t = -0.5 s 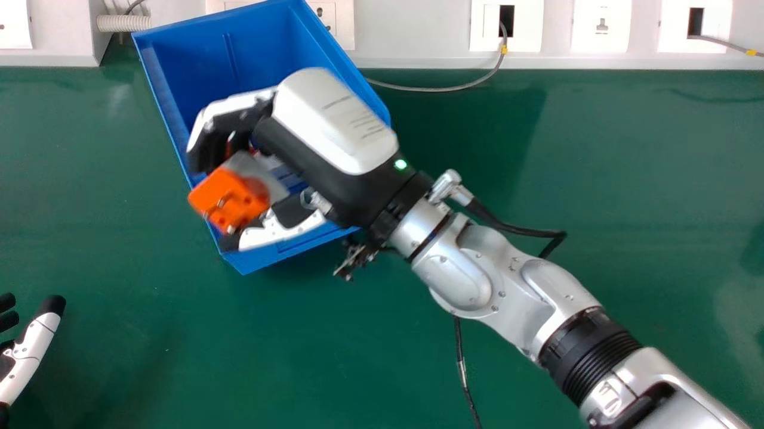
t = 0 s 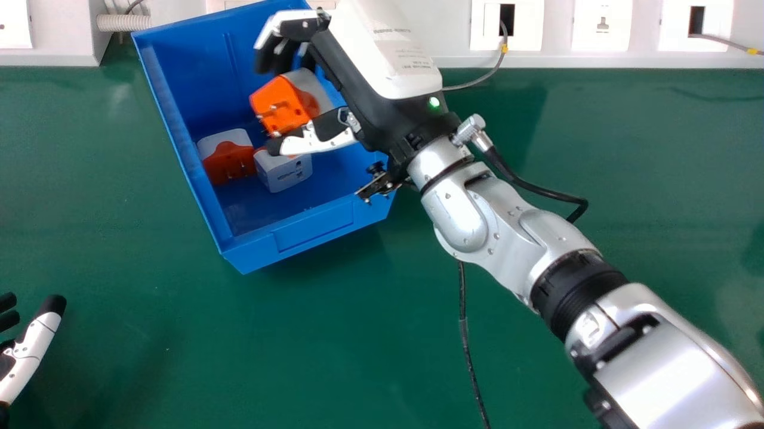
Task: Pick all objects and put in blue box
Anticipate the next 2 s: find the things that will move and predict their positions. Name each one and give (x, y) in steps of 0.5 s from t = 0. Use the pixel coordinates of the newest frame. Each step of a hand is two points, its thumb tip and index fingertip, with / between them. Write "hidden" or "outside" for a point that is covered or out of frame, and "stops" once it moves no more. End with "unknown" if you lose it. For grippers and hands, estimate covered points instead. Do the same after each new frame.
orange and white plug adapter: (291, 104) (309, 151) (297, 170) (295, 174) (289, 179)
right robot hand: (269, 147)/(261, 67) (297, 191)/(273, 130) (259, 162)/(263, 22) (285, 169)/(394, 3) (404, 205)/(476, 104)

